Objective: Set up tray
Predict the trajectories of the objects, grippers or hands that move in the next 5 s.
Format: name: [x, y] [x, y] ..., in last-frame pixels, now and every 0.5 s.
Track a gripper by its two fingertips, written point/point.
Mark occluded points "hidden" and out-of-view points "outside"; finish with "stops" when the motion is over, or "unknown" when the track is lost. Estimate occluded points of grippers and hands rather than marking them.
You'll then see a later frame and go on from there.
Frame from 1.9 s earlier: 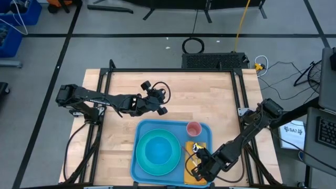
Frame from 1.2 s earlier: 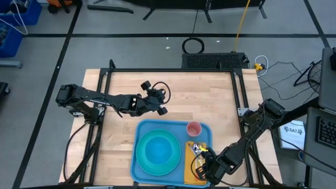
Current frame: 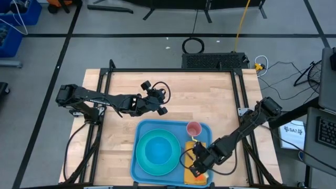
robot's left gripper: [164, 89]/[165, 91] [164, 89]/[165, 91] [164, 89]/[165, 91] [164, 89]/[165, 91] [164, 89]/[165, 91] [164, 89]/[165, 91] [164, 89]/[165, 91] [164, 89]/[165, 91] [164, 89]/[165, 91] [165, 90]/[166, 93] [170, 114]/[170, 117]
robot's right gripper: [200, 171]/[201, 170] [202, 168]/[203, 167] [206, 168]/[207, 167] [205, 171]/[206, 169] [202, 171]/[206, 168] [204, 172]/[207, 170] [204, 177]/[205, 176] [205, 178]/[207, 177] [202, 177]/[205, 174] [202, 175]/[205, 172] [191, 160]/[193, 156]

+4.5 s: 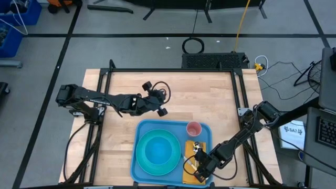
knife with cream handle: [194, 167] [194, 167] [194, 167] [194, 167] [194, 167] [194, 167] [194, 167] [194, 167] [194, 162] [195, 156] [195, 156]
spoon with orange handle: [196, 161] [196, 161] [196, 161] [196, 161] [196, 161] [196, 161] [196, 161] [196, 161] [197, 158] [197, 154] [197, 154]
fork with orange handle: [201, 161] [201, 161] [201, 161] [201, 161] [201, 161] [201, 161] [201, 161] [201, 161] [201, 158] [202, 154] [202, 154]
robot's left gripper: [165, 90]/[166, 93] [170, 114]/[170, 117] [174, 142]/[173, 145] [184, 150]/[180, 156] [187, 155]/[183, 160] [189, 163]/[184, 168] [190, 158]/[186, 163] [187, 155]/[183, 160] [186, 150]/[182, 155] [189, 140]/[187, 145] [192, 139]/[189, 145]
robot's right gripper: [202, 175]/[205, 172] [191, 160]/[193, 156] [193, 130]/[195, 124] [197, 125]/[198, 119] [199, 123]/[201, 117] [199, 125]/[200, 120] stops

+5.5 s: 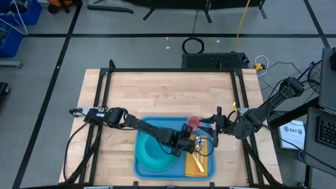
robot's left gripper: [189, 136]/[186, 142] [186, 138]/[183, 143] [189, 134]/[187, 140] [186, 135]/[184, 141] [187, 133]/[185, 139] [185, 134]/[183, 139] [193, 143]/[190, 150] [191, 143]/[188, 150] [177, 129]/[176, 138] [175, 128]/[174, 136] [174, 131]/[173, 139]
robot's right gripper: [198, 126]/[199, 121] [198, 127]/[199, 122] [198, 127]/[199, 122] [198, 127]/[199, 122] [198, 127]/[199, 122] [198, 127]/[199, 122] [201, 145]/[202, 142] [197, 160]/[198, 158] [195, 159]/[195, 157] [193, 159]/[194, 158] [194, 161]/[196, 156]

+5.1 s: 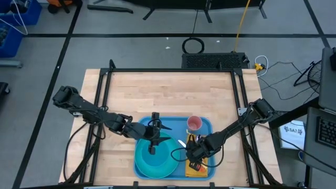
knife with cream handle: [192, 154] [193, 154] [197, 153] [206, 157] [198, 155] [197, 152] [193, 149] [193, 150] [193, 152] stops
robot's left gripper: [172, 130]/[171, 138] [169, 128]/[168, 136] [168, 128]/[167, 136] [168, 129]/[167, 137] [168, 129]/[166, 137] stops
robot's right gripper: [195, 160]/[197, 156] [195, 157]/[195, 156] [197, 156]/[198, 155] [212, 157]/[213, 156] [201, 158]/[202, 157] [196, 156]/[197, 155] [191, 152]/[192, 152] [191, 153]/[192, 153] [192, 156]/[193, 156] [190, 157]/[195, 157] [190, 155]/[195, 154]

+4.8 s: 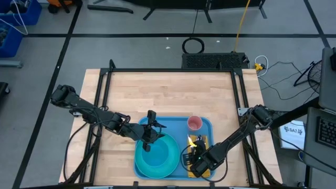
robot's left gripper: [167, 127]/[165, 134] [166, 129]/[164, 136] [145, 116]/[144, 125] [133, 108]/[133, 115] [133, 105]/[134, 112] [133, 105]/[134, 111] [134, 104]/[135, 110] [134, 102]/[136, 108] [129, 100]/[130, 106] [131, 103]/[131, 109] [131, 102]/[132, 108]
robot's right gripper: [191, 157]/[196, 156] [188, 153]/[192, 150] [198, 150]/[199, 142] [221, 135]/[220, 127] [229, 140]/[225, 133] [225, 141]/[222, 134] [212, 115]/[213, 109] [207, 105]/[207, 99] [208, 102]/[208, 96] [207, 108]/[207, 102] [207, 110]/[206, 105]

